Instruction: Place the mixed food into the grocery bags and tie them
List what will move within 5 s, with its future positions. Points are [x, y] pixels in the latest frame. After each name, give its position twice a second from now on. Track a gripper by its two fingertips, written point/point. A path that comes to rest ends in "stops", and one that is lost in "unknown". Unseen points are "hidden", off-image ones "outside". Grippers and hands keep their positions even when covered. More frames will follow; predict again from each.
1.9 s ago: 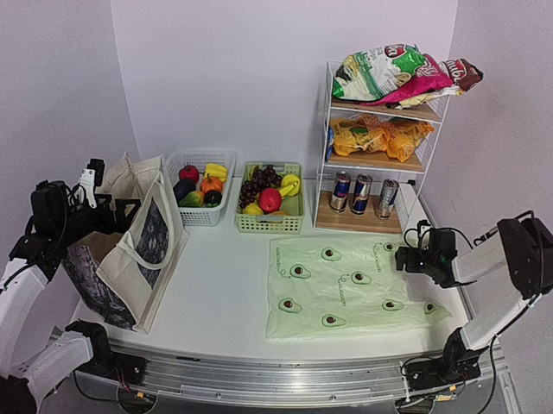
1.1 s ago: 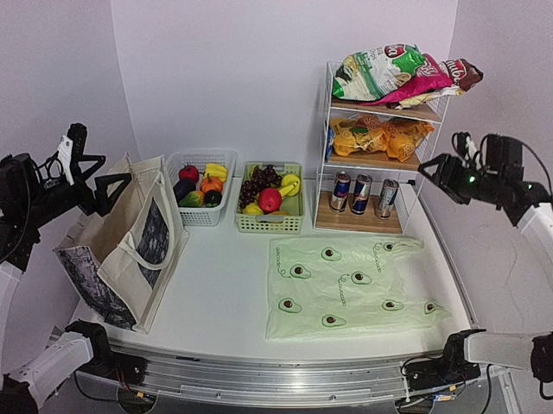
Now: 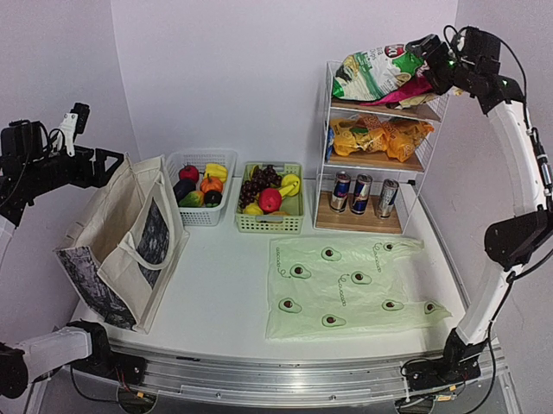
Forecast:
canvas tote bag: [124, 244] [124, 244] [124, 244] [124, 244] [124, 244] [125, 243] [126, 242] [131, 241] [138, 241] stops
green cassava chips bag: [377, 73] [373, 72] [368, 62] [328, 52] [287, 41] [195, 121] [145, 189] [152, 223] [158, 251] stops
robot's left gripper: [93, 152]/[122, 157] [94, 152]/[123, 158] [86, 161]/[117, 169] [81, 191]/[111, 207] [88, 203]/[111, 213] [111, 209]/[111, 209] [111, 203]/[112, 203] [117, 198]/[118, 198] stops
robot's right gripper: [408, 46]/[423, 72] [402, 59]/[406, 65] [392, 42]/[392, 43] outside outside [211, 87]/[211, 87] [165, 159]/[165, 159] [139, 233]/[150, 230] [145, 195]/[189, 182] [184, 233]/[222, 232] [196, 256]/[196, 256]

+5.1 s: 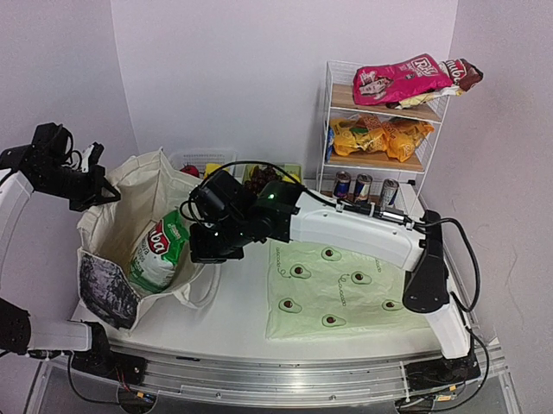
canvas tote bag: [140, 241] [154, 236] [160, 240] [162, 250] [164, 260] stops
green cassava chips bag: [161, 251] [185, 237] [193, 237] [190, 245] [188, 254] stops
robot's left gripper: [118, 197]/[119, 197] [123, 200]/[124, 200] [133, 223]/[133, 223] [133, 224]/[138, 217] [122, 214]/[132, 208] [123, 217]/[135, 211] [127, 221]/[141, 215] [129, 219]/[143, 214] [130, 214]/[144, 210] stops
robot's right gripper: [196, 255]/[196, 255] [214, 203]/[214, 203] [224, 225]/[224, 225] [220, 205]/[239, 210] [245, 170]/[273, 174] [360, 151]/[380, 158] [361, 146]/[380, 163] [364, 138]/[378, 158] [366, 137]/[373, 148] [371, 140]/[371, 141] [380, 143]/[380, 143]

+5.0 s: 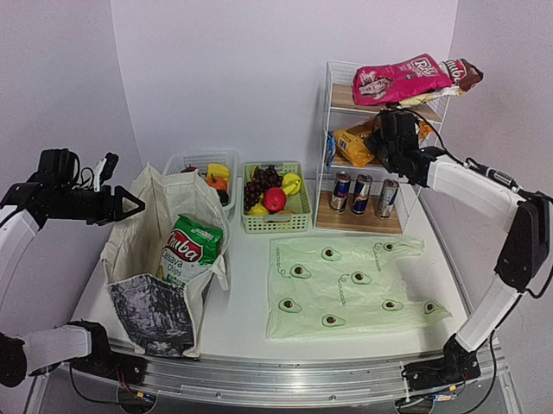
orange snack bag: [361, 142] [368, 144] [377, 154] [388, 166] [343, 176] [225, 184] [184, 227] [154, 259] stops
robot's left gripper: [130, 210]/[144, 206] [130, 210]/[144, 206] [131, 210]/[145, 206] [131, 210]/[144, 205] [131, 209]/[144, 205] [130, 208]/[136, 207] [132, 209]/[132, 209] stops
robot's right gripper: [380, 143]/[380, 143] [388, 143]/[388, 143] [399, 136]/[399, 136] [404, 139]/[404, 139] [357, 138]/[357, 138] [216, 142]/[216, 142] [167, 193]/[167, 193] [146, 210]/[172, 217] [279, 111]/[307, 121] [340, 151]/[363, 171] [340, 154]/[354, 172]

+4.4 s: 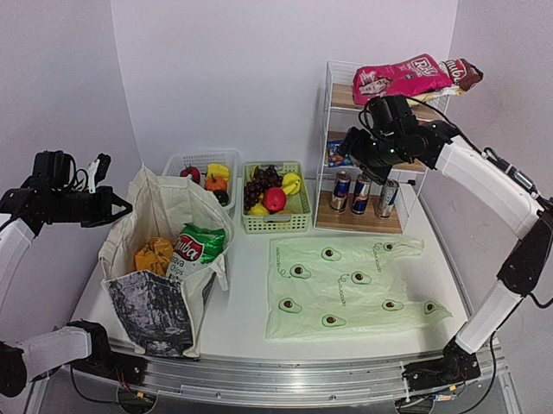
blue M&M's packet: [339, 153] [339, 152] [339, 152] [343, 152] [340, 145] [266, 177] [196, 215] hidden hidden hidden hidden
robot's right gripper: [337, 152]/[363, 171] [340, 155]/[354, 172] [344, 157]/[350, 166] [352, 161]/[352, 161] [355, 147]/[355, 147] [278, 175]/[278, 175] [192, 226]/[192, 226] [155, 231]/[183, 232] [232, 173]/[264, 170] [348, 219]/[377, 216] [371, 214]/[398, 215]

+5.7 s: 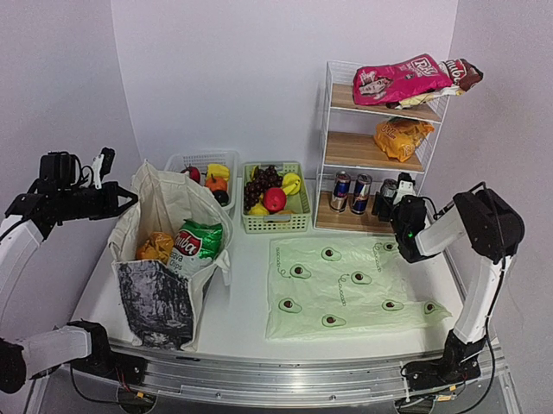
silver drink can: [387, 198] [386, 198] [386, 199] [386, 199] [387, 205] [387, 209] [387, 212] [392, 217] [396, 225] [397, 240] [402, 242]
green avocado-print plastic bag: [346, 288] [346, 288] [346, 288] [346, 288] [346, 288] [345, 289] [345, 291] [345, 291] [344, 292] [339, 298] [339, 298]
robot's right gripper: [378, 194]/[405, 197] [380, 191]/[406, 195] [377, 186]/[403, 190] [385, 185]/[399, 187] [384, 190]/[397, 191] [383, 198]/[396, 198] [385, 197]/[398, 197] [390, 200]/[404, 201] [390, 209]/[404, 209] [388, 221]/[403, 220] [392, 227]/[406, 227]

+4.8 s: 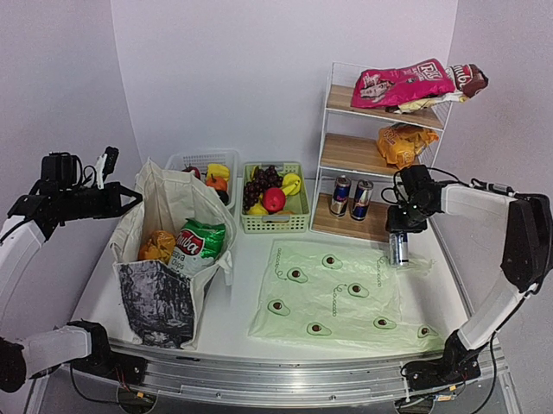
canvas tote bag: [168, 252] [168, 252] [168, 252] [168, 252] [168, 252] [168, 252] [168, 252] [168, 252] [170, 252] [170, 252] [140, 249]
green cassava chips bag: [196, 251] [197, 251] [197, 251] [197, 251] [197, 252] [196, 253] [197, 253] [198, 254] [201, 254] [201, 254] [170, 251]
orange snack bag: [158, 252] [159, 252] [159, 252] [159, 252] [159, 252] [158, 253] [157, 253] [155, 254] [155, 250] [155, 249] [135, 246]
silver drink can: [398, 244] [408, 237] [411, 228] [409, 237] [381, 236] [224, 186] [177, 207] [166, 248] [171, 253] [171, 254] [146, 257]
robot's left gripper: [139, 197]/[140, 197] [139, 197]/[140, 197] [140, 197]/[140, 197] [140, 197]/[141, 197] [139, 198]/[139, 198] [137, 200]/[137, 200] [135, 200]/[136, 200] [131, 199]/[132, 199] [126, 197]/[126, 197] [125, 197]/[126, 197] [107, 183]/[108, 183]
robot's right gripper: [389, 227]/[403, 227] [397, 221]/[411, 220] [399, 212]/[412, 211] [398, 221]/[411, 221] [373, 224]/[387, 223] [212, 147]/[225, 142] [146, 224]/[161, 215] [139, 226]/[168, 209] [180, 170]/[222, 158] [228, 238]/[250, 235] [182, 220]/[182, 220]

